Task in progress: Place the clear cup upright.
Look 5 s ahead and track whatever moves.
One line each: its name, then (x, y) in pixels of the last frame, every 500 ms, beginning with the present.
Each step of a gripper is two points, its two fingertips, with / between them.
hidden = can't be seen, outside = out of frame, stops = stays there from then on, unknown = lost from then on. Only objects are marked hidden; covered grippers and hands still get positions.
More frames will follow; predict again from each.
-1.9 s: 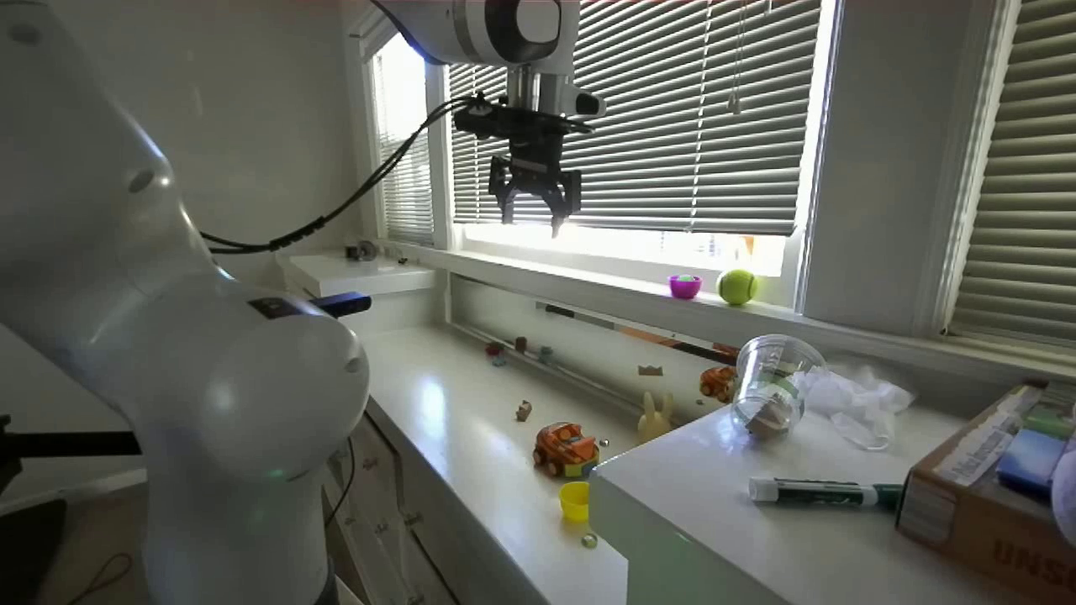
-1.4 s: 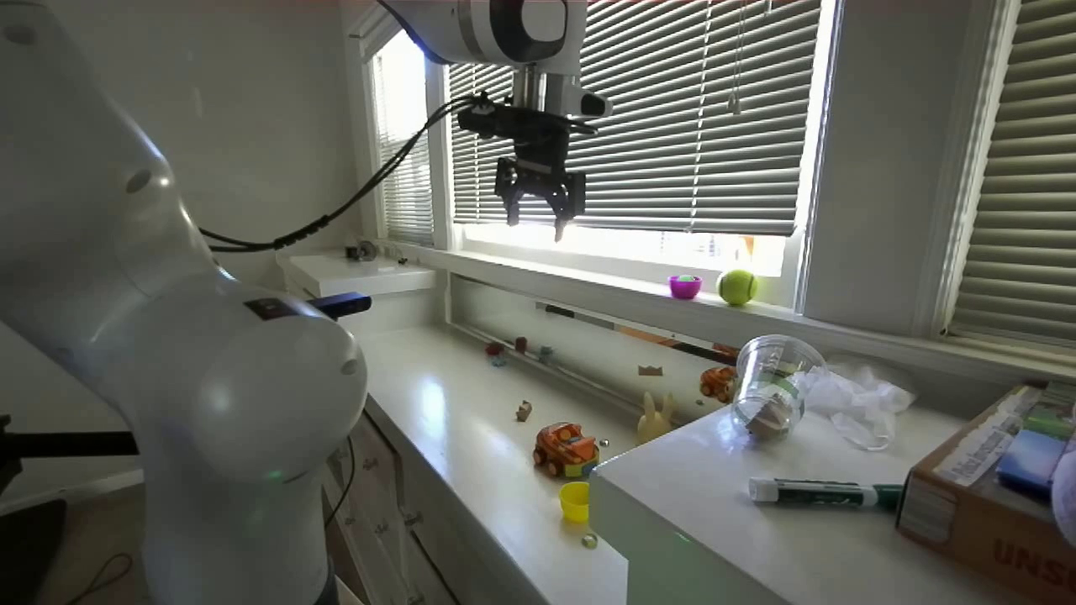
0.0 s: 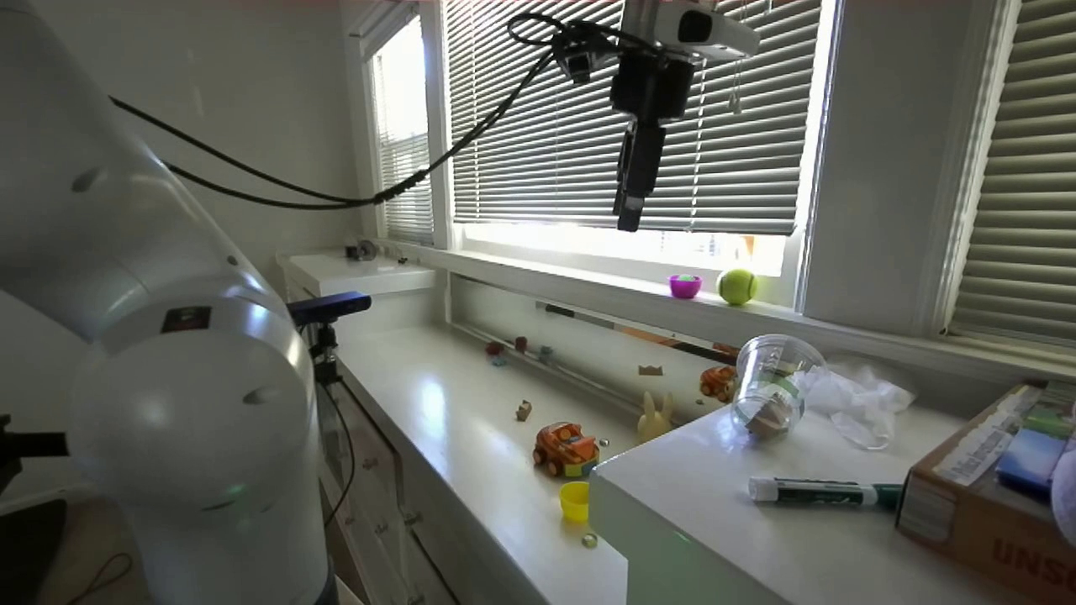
gripper: (628, 230)/(624, 214) (627, 229)/(624, 214) (646, 230)/(645, 213) (708, 235)/(712, 223) (742, 252)/(746, 249) (754, 271)/(762, 277) (771, 288)/(782, 296) (774, 296)/(785, 304) (777, 300)/(786, 307) (779, 315)/(787, 323) (781, 332)/(789, 340)

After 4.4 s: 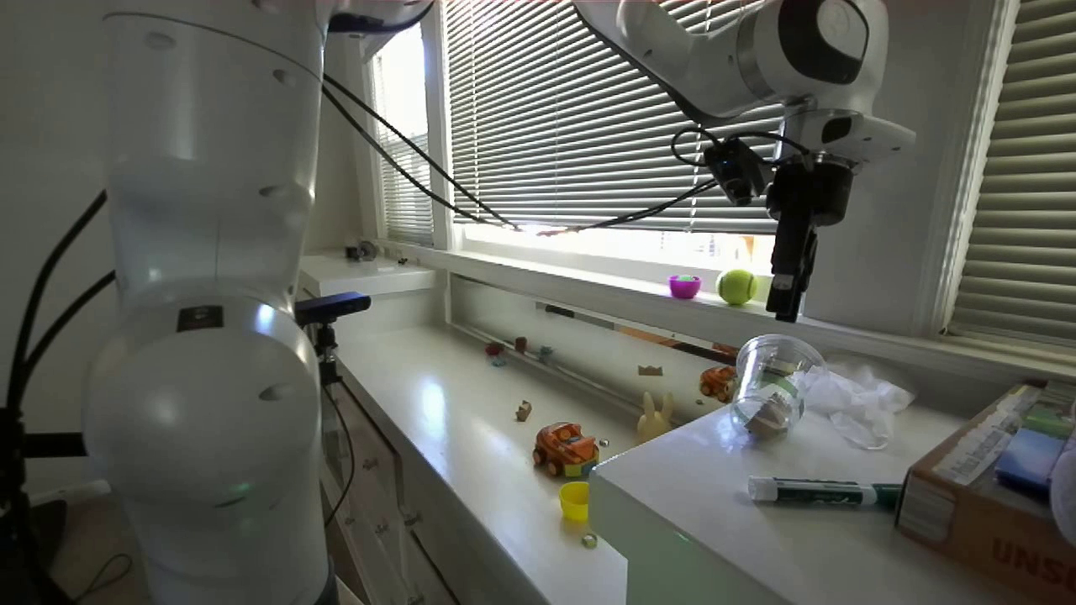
clear plastic cup: (775, 383) (775, 383) (775, 383) (775, 383) (775, 379) (774, 371) (768, 348) (769, 339) (783, 338) (792, 345) (783, 359)
gripper: (778, 311)/(787, 319) (780, 329)/(789, 337) (780, 339)/(788, 347) (780, 348)/(785, 353) (781, 352)/(783, 353) (780, 341)/(781, 342) (771, 310)/(771, 311) (769, 303)/(770, 303) (770, 306)/(772, 305) (772, 313)/(774, 310) (752, 333)/(756, 330)

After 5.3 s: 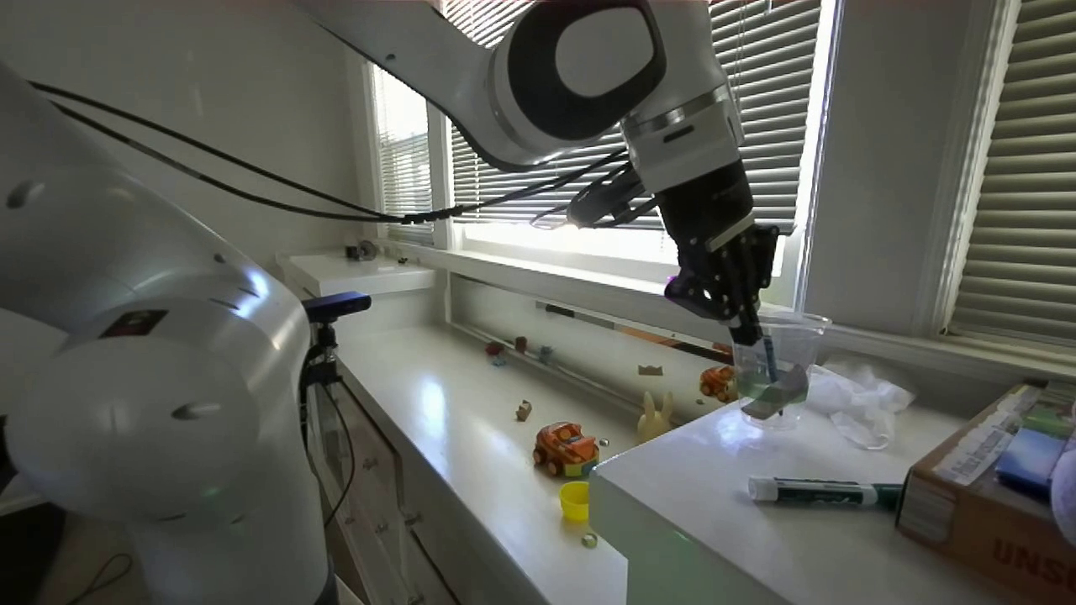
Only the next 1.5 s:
gripper: (746, 339)/(750, 337) (736, 340)/(760, 321) (709, 341)/(765, 299) (640, 251)/(691, 224)

